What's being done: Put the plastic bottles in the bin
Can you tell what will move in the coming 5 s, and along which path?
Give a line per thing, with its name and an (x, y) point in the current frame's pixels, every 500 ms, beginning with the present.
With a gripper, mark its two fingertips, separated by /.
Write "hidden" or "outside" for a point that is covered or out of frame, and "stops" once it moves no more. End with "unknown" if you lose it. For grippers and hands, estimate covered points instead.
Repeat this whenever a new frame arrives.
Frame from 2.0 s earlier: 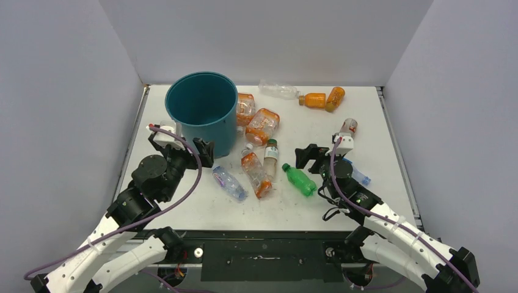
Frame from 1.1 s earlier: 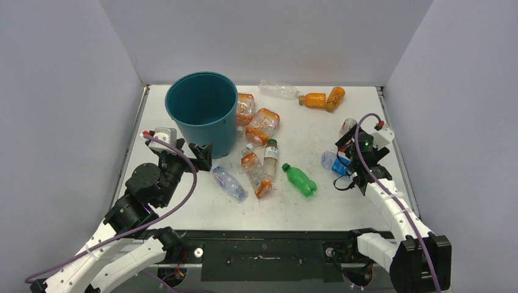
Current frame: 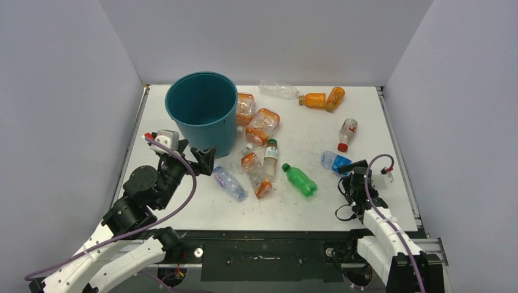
clear bottle with blue label: (344, 167) (344, 164) (343, 162) (346, 161) (274, 169) (262, 176) (257, 182) (253, 184) (237, 158) (189, 93) (207, 102)
robot's left gripper: (188, 139)/(216, 145) (205, 144)/(230, 157) (205, 144)/(230, 157) (203, 144)/(229, 157) (206, 136)/(228, 153) (248, 151)/(259, 173) (253, 156)/(265, 170) (257, 159)/(262, 165) (237, 136)/(243, 142) (172, 71)/(185, 73) (196, 74)/(207, 76)
robot's right gripper: (342, 167)/(350, 186) (345, 156)/(346, 176) (345, 153)/(345, 167) (345, 161)/(346, 163) (273, 165)/(275, 163) (258, 190)/(259, 186) (256, 193)/(257, 189) (251, 203)/(258, 182) (269, 181)/(285, 161) (297, 162)/(320, 157) (300, 166)/(324, 164)

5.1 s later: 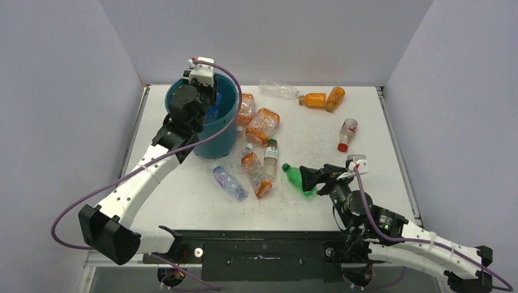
clear bottle with red cap: (347, 134) (347, 134) (347, 134) (347, 134) (347, 134) (347, 134) (347, 134) (341, 139) (302, 139) (272, 173) (269, 180)
robot's left gripper: (201, 78)/(211, 80) (207, 93)/(230, 99) (199, 92)/(229, 102) (245, 148)/(263, 172) (230, 146)/(251, 167) (229, 146)/(251, 167) (231, 147)/(253, 168) (231, 146)/(252, 168) (226, 149)/(247, 172) (251, 167)/(256, 195) (257, 165)/(255, 185)
robot's right gripper: (301, 166)/(324, 164) (304, 165)/(328, 163) (308, 160)/(333, 160) (343, 149)/(363, 162) (344, 156)/(359, 173) (336, 148)/(352, 162) (336, 137)/(349, 147) (337, 143)/(344, 149) (299, 150)/(308, 151) (279, 189)/(286, 185) (276, 199)/(282, 193)

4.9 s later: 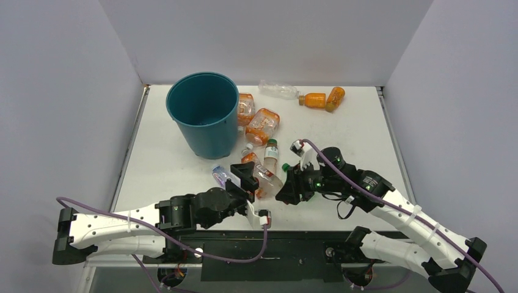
clear bottle with red cap: (270, 180) (268, 182) (264, 173) (258, 162) (259, 159) (264, 162) (269, 166) (269, 167) (275, 169) (267, 172) (263, 171)
robot's left gripper: (254, 164)/(254, 187) (260, 171)/(258, 182) (262, 173)/(262, 185) (254, 164)/(259, 177) (257, 156)/(263, 168) (265, 163)/(268, 174) (268, 168)/(271, 179) (266, 166)/(271, 189) (230, 137)/(240, 162) (263, 139)/(276, 162) (270, 149)/(275, 158)
robot's right gripper: (277, 197)/(283, 192) (272, 200)/(278, 194) (264, 201)/(279, 185) (298, 165)/(314, 153) (276, 181)/(290, 164) (275, 183)/(282, 159) (268, 173)/(276, 150) (266, 171)/(269, 160) (273, 173)/(278, 163) (266, 176)/(271, 166) (262, 181)/(271, 165)

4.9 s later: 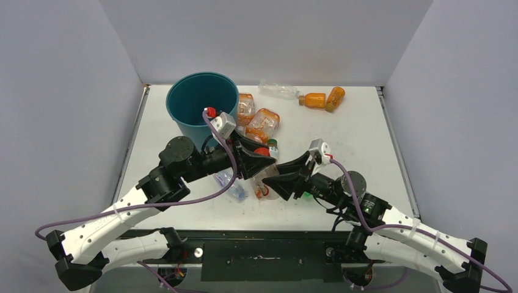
clear bottle with red cap: (265, 174) (253, 152) (210, 92) (218, 102) hidden hidden hidden (210, 123) stops
green bottle: (299, 180) (299, 180) (299, 180) (299, 180) (299, 180) (299, 180) (299, 180) (299, 180) (299, 180) (299, 175) (301, 160)
robot's left gripper: (270, 149)/(275, 158) (248, 122)/(256, 130) (195, 69)/(208, 70) (215, 78)/(226, 80) (215, 94)/(236, 99) (214, 104)/(241, 117) (239, 146)/(256, 167) (244, 151)/(260, 174) (243, 152)/(260, 176) (243, 152)/(259, 176) (237, 152)/(254, 176)
robot's right gripper: (264, 177)/(269, 168) (274, 179)/(286, 160) (289, 172)/(307, 164) (287, 174)/(307, 169) (291, 172)/(312, 167) (296, 169)/(321, 167) (306, 169)/(328, 171) (295, 182)/(316, 183) (287, 187)/(308, 186) (290, 189)/(304, 188) (290, 173)/(302, 168)

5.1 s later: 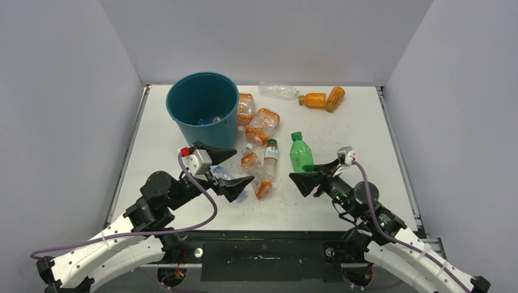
green bottle: (302, 156) (291, 163) (294, 163) (292, 165) (290, 165) (259, 132) (214, 85) (215, 87) hidden hidden (217, 114)
robot's left gripper: (238, 151)/(254, 175) (264, 137)/(275, 161) (280, 141)/(292, 153) (289, 138)/(296, 145) (293, 143)/(296, 146) (253, 107)/(257, 109) (188, 54)/(198, 56) (217, 65)/(225, 68) (223, 84)/(237, 88) (198, 75)/(228, 82) (214, 131)/(236, 144)
robot's right gripper: (291, 173)/(302, 166) (282, 181)/(288, 168) (283, 182)/(288, 169) (282, 183)/(288, 169) (280, 184)/(286, 171) (282, 173)/(293, 160) (295, 171)/(314, 168) (300, 171)/(321, 171) (300, 171)/(321, 171) (296, 174)/(317, 172) (267, 197)/(288, 188)

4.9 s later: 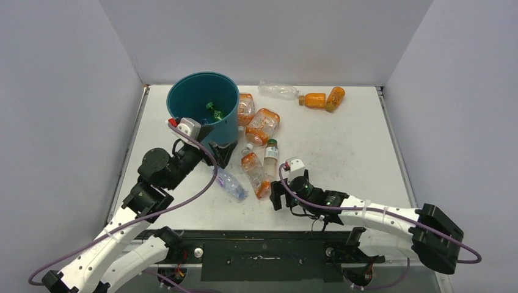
slim clear bottle with orange label: (256, 172) (255, 172) (254, 172) (255, 167) (277, 161) (279, 162) (274, 163) (270, 164) (266, 164) stops
robot's left gripper: (213, 126)/(236, 140) (218, 139)/(239, 154) (220, 140)/(241, 156) (218, 142)/(240, 158) (222, 134)/(239, 149) (261, 150)/(270, 161) (266, 152)/(269, 156) (265, 154)/(266, 156) (258, 148)/(268, 165) (249, 122)/(263, 142) (261, 133)/(267, 141)
robot's right gripper: (271, 197)/(291, 188) (256, 191)/(276, 185) (255, 191)/(265, 188) (257, 192)/(265, 188) (282, 189)/(288, 182) (278, 189)/(283, 180) (267, 193)/(271, 184) (268, 194)/(278, 177) (267, 184)/(269, 182) stops

